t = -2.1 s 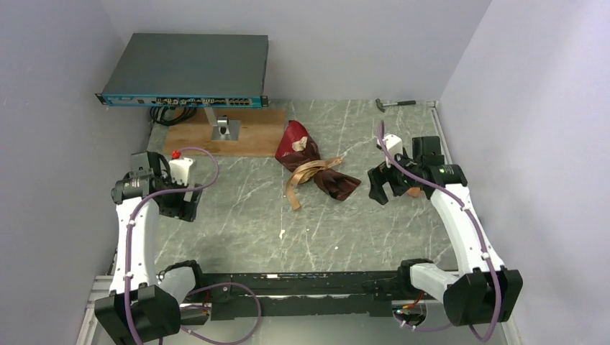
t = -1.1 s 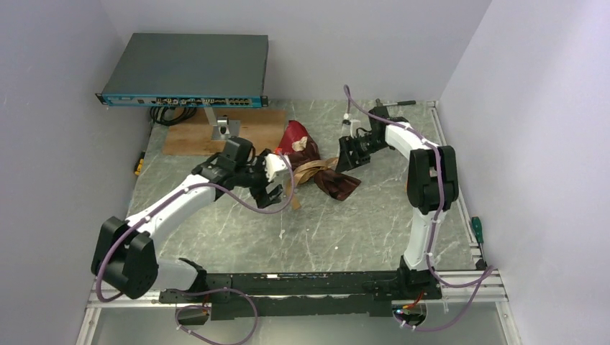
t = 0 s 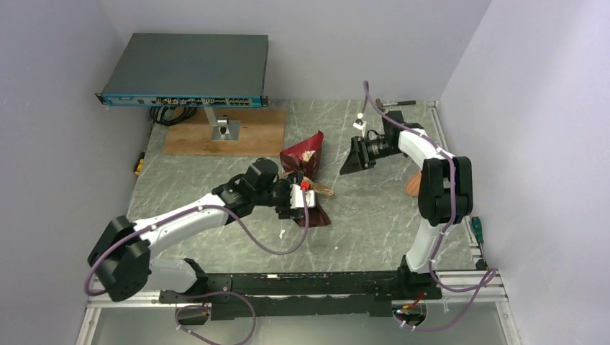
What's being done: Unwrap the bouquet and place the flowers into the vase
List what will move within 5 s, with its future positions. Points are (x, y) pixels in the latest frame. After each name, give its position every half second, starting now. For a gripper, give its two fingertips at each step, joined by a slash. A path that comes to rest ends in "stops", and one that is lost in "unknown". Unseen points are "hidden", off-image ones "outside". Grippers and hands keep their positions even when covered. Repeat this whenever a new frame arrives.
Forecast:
robot's left gripper: (305, 187)/(306, 210) (302, 190)/(303, 198) (298, 204)/(298, 210) (295, 177)/(296, 190) (302, 165)/(301, 180) (306, 180)/(303, 191) (308, 181)/(308, 181) (308, 174)/(308, 174) (305, 176)/(305, 176) (304, 183)/(304, 183) (310, 173)/(310, 173)
robot's right gripper: (339, 173)/(345, 172) (321, 169)/(327, 168) (307, 168)/(319, 171) (305, 175)/(306, 175) (303, 177)/(304, 177) (304, 178)/(304, 178) (306, 180)/(306, 180) (306, 180)/(306, 180) (304, 180)/(304, 180) (309, 180)/(309, 180) (309, 180)/(309, 180)

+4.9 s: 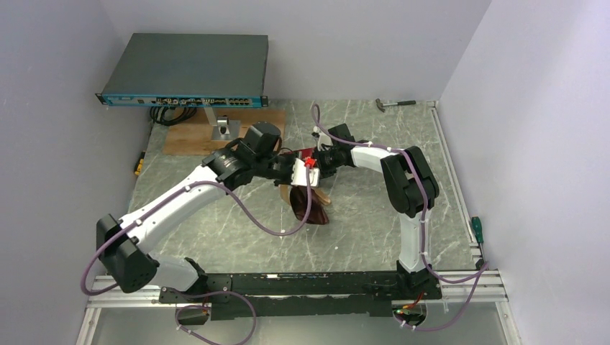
tan ribbon: (303, 190) (304, 179) (297, 189) (286, 226) (287, 225) (288, 225) (293, 216) (293, 209) (286, 221) stops
robot's left gripper: (309, 174)/(309, 174) (311, 147)/(311, 147) (299, 184)/(299, 184) (284, 202)/(280, 220) (285, 162)/(286, 176) (289, 169)/(289, 173) (280, 148)/(280, 148) (232, 125)/(232, 125) (233, 147)/(245, 163) (287, 160)/(298, 174) (287, 192)/(302, 196)
robot's right gripper: (309, 180)/(309, 180) (310, 176)/(310, 176) (310, 176)/(310, 176) (304, 176)/(312, 175) (310, 174)/(322, 174) (309, 175)/(318, 176) (316, 178)/(316, 178) (317, 177)/(317, 177) (310, 176)/(321, 177) (317, 169)/(328, 172) (305, 187)/(312, 189)

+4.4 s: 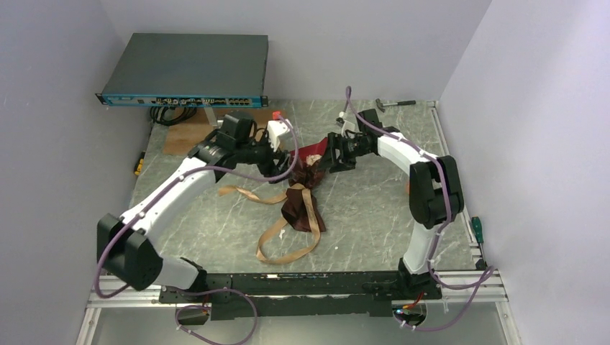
robot's left gripper: (284, 158)/(294, 174) (288, 189)/(303, 193) (291, 197)/(300, 199) (291, 200)/(291, 200) (290, 201)/(290, 201) (289, 202)/(289, 202) (290, 202)/(290, 202) (284, 172)/(290, 183) (304, 178)/(305, 188) (307, 183)/(308, 192) (302, 194)/(302, 194)
robot's right gripper: (317, 169)/(328, 171) (305, 186)/(312, 187) (307, 192)/(308, 193) (317, 192)/(317, 192) (325, 198)/(325, 198) (317, 185)/(329, 189) (309, 190)/(316, 193) (312, 193)/(313, 193) (311, 193)/(312, 194) (311, 193)/(313, 194) (307, 190)/(315, 191)

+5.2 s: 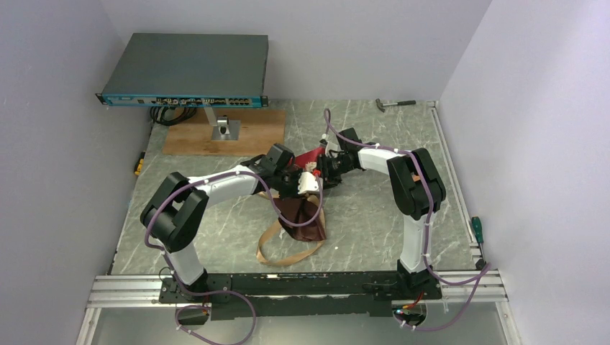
robot's left gripper: (303, 194)/(303, 194) (302, 185)/(302, 185) (290, 190)/(290, 190) (287, 209)/(287, 209) (291, 208)/(291, 212) (293, 208)/(294, 210) (299, 210)/(299, 211) (300, 210)/(302, 213) (295, 192)/(297, 199) (304, 197)/(305, 208) (306, 203)/(306, 203)
robot's right gripper: (310, 189)/(313, 189) (311, 190)/(312, 190) (307, 189)/(308, 189) (310, 193)/(313, 192) (322, 177)/(332, 177) (309, 206)/(311, 206) (313, 211)/(314, 211) (313, 218)/(313, 218) stops

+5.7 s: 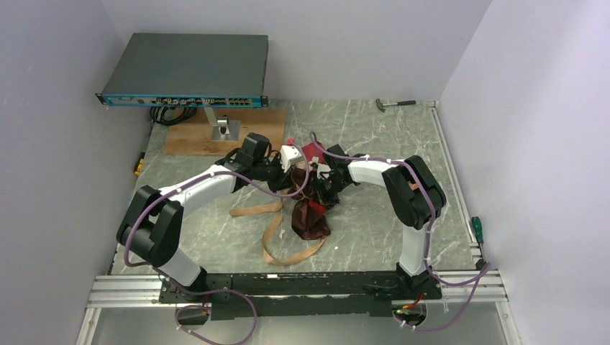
tan ribbon: (279, 226) (280, 225) (280, 226) (281, 228) (283, 227) (283, 227) (283, 227) (284, 227) (288, 227) stops
robot's left gripper: (295, 185)/(295, 185) (309, 183)/(309, 183) (303, 183)/(304, 185) (303, 209)/(303, 218) (303, 211)/(302, 219) (303, 211)/(302, 220) (306, 205)/(304, 219) (310, 211)/(305, 224) (309, 215)/(303, 227) stops
robot's right gripper: (312, 215)/(312, 215) (312, 215)/(312, 215) (312, 215)/(312, 215) (310, 214)/(312, 215) (317, 191)/(323, 193) (316, 205)/(321, 205) (318, 209)/(320, 209) (319, 208)/(319, 208) (320, 192)/(320, 192) (325, 184)/(326, 184) (320, 182)/(323, 184)

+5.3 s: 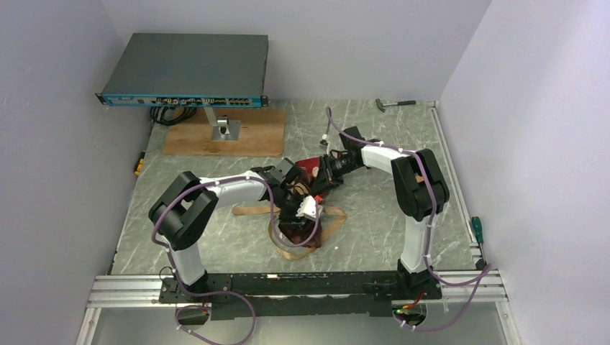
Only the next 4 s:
robot's left gripper: (307, 218)/(302, 229) (310, 195)/(309, 200) (310, 197)/(310, 201) (310, 198)/(309, 206) (308, 203)/(308, 203) (302, 196)/(302, 196) (310, 196)/(310, 203) (310, 202)/(310, 202) (300, 199)/(300, 199)

